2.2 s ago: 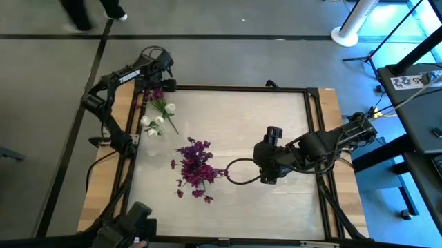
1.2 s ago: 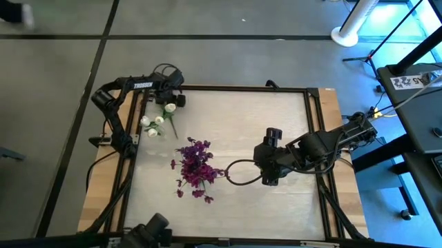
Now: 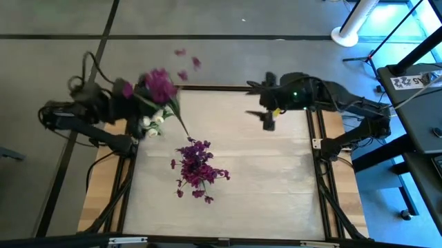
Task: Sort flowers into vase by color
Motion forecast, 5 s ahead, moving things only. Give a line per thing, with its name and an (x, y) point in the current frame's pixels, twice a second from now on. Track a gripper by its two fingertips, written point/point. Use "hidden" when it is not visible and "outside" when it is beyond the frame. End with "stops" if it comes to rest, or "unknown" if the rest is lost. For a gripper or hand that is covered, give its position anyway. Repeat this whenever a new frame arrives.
magenta flower sprig: (166, 90) (198, 126) (210, 144) (213, 147) (224, 141) (240, 127) (252, 126) (246, 134) (241, 142) (231, 148) (226, 152)
robot's left gripper: (171, 97)/(171, 98) (203, 132)/(203, 133) (219, 146)/(219, 147) (209, 153)/(209, 154) (223, 146)/(223, 147) (214, 139)/(214, 149) (170, 154)/(167, 164) (168, 189)/(166, 197) (183, 179)/(184, 185) (191, 170)/(193, 177) (193, 166)/(195, 173)
robot's right gripper: (247, 111)/(249, 94) (224, 136)/(222, 117) (217, 149)/(214, 133) (227, 158)/(221, 145) (220, 156)/(215, 140) (221, 140)/(221, 138) (237, 131)/(237, 131) (230, 144)/(230, 143) (223, 151)/(223, 150) (215, 155)/(215, 154) (210, 156)/(210, 155)

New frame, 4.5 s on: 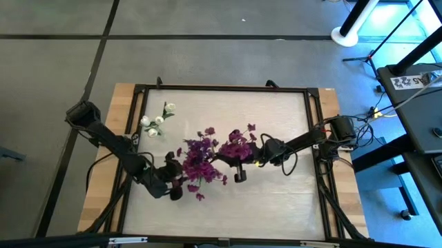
magenta flower sprig: (231, 148) (226, 152) (216, 162) (218, 158) (226, 152) (235, 148) (233, 151) (229, 153) (220, 155) (220, 160) (226, 162)
teal vase with purple flowers: (199, 165) (197, 165) (198, 167) (196, 169) (202, 165) (202, 165) (202, 165) (203, 165) (201, 164) (203, 171) (208, 176)
robot's left gripper: (191, 170)/(193, 177) (193, 166)/(195, 173) (196, 169)/(197, 176) (197, 168)/(198, 175) (191, 171)/(192, 178) (198, 167)/(199, 174) (202, 165)/(203, 175) (206, 164)/(207, 172) (206, 160)/(208, 167) (209, 160)/(210, 168) (212, 160)/(214, 167)
robot's right gripper: (215, 155)/(215, 154) (210, 156)/(210, 155) (204, 162)/(204, 161) (204, 160)/(204, 159) (217, 148)/(217, 147) (222, 151)/(222, 150) (218, 156)/(218, 155) (215, 159)/(215, 159) (211, 161)/(211, 160) (210, 162)/(210, 161) (218, 160)/(218, 159)

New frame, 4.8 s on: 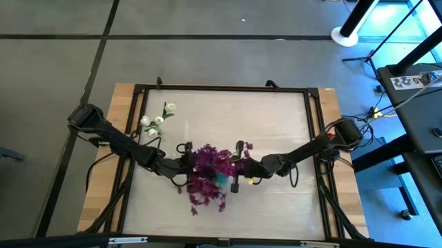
magenta flower sprig: (223, 163) (231, 161) (239, 158) (240, 158) (249, 152) (245, 157) (240, 162) (235, 167) stops
teal vase with purple flowers: (206, 177) (212, 174) (218, 171) (218, 169) (217, 168) (213, 170) (209, 171) (206, 173) (208, 172) (210, 169) (211, 169)
robot's left gripper: (211, 161)/(213, 169) (212, 160)/(214, 167) (210, 171)/(210, 179) (215, 167)/(216, 176) (215, 167)/(216, 176) (215, 167)/(216, 175) (216, 165)/(217, 173) (211, 170)/(211, 179) (210, 171)/(210, 178) (211, 170)/(211, 173) (211, 170)/(211, 173)
robot's right gripper: (213, 163)/(213, 162) (224, 156)/(224, 155) (224, 161)/(224, 160) (223, 161)/(223, 160) (231, 156)/(231, 155) (227, 163)/(227, 162) (225, 167)/(225, 166) (220, 168)/(220, 167) stops

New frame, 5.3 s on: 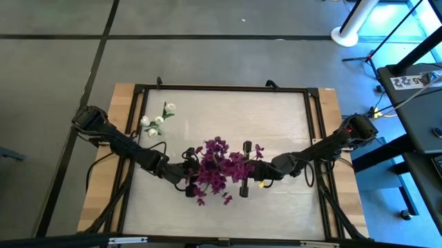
magenta flower sprig: (235, 167) (236, 169) (237, 171) (239, 174) (242, 180) (240, 181) (237, 177) (233, 176) (233, 168) (233, 162) (232, 160)
teal vase with purple flowers: (213, 169) (212, 167) (212, 165) (212, 164) (213, 165) (214, 164) (215, 162) (213, 151) stops
robot's left gripper: (211, 170)/(211, 173) (211, 170)/(211, 173) (211, 170)/(211, 173) (211, 170)/(211, 173) (210, 166)/(209, 171) (212, 167)/(211, 174) (214, 169)/(213, 176) (209, 159)/(209, 166) (212, 149)/(211, 156) (214, 154)/(212, 161) (214, 157)/(212, 164)
robot's right gripper: (220, 166)/(220, 165) (222, 167)/(223, 166) (221, 174)/(221, 173) (226, 173)/(226, 172) (226, 177)/(226, 176) (224, 176)/(224, 175) (222, 172)/(222, 171) (221, 171)/(222, 170) (221, 166)/(222, 165) (219, 159)/(219, 158) (218, 157)/(219, 156)

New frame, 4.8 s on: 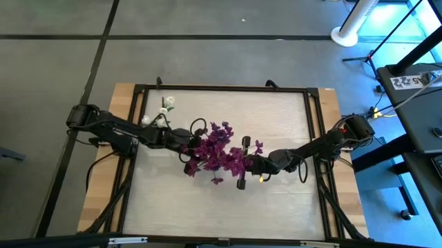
magenta flower sprig: (233, 161) (232, 159) (225, 157) (225, 156) (225, 156) (227, 159) (224, 154) (220, 149) (218, 145) stops
robot's left gripper: (214, 155)/(212, 161) (214, 157)/(212, 163) (215, 156)/(213, 163) (215, 156)/(214, 163) (215, 155)/(214, 162) (213, 153)/(211, 160) (209, 150)/(208, 157) (205, 146)/(205, 153) (200, 145)/(200, 152) (193, 153)/(192, 160) (187, 150)/(186, 157)
robot's right gripper: (218, 159)/(218, 158) (218, 159)/(218, 158) (218, 159)/(218, 158) (217, 160)/(217, 159) (218, 162)/(218, 161) (219, 163)/(220, 158) (219, 164)/(221, 150) (215, 151)/(217, 138) (220, 156)/(222, 140) (237, 156)/(239, 141) (260, 153)/(262, 140)

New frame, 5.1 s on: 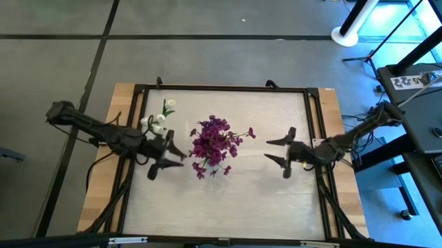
robot's left gripper: (187, 157)/(184, 164) (182, 161)/(179, 168) (178, 155)/(175, 162) (175, 155)/(172, 162) stops
robot's right gripper: (263, 153)/(266, 142) (274, 145)/(276, 136) (284, 139)/(285, 133) (279, 146)/(279, 145) stops

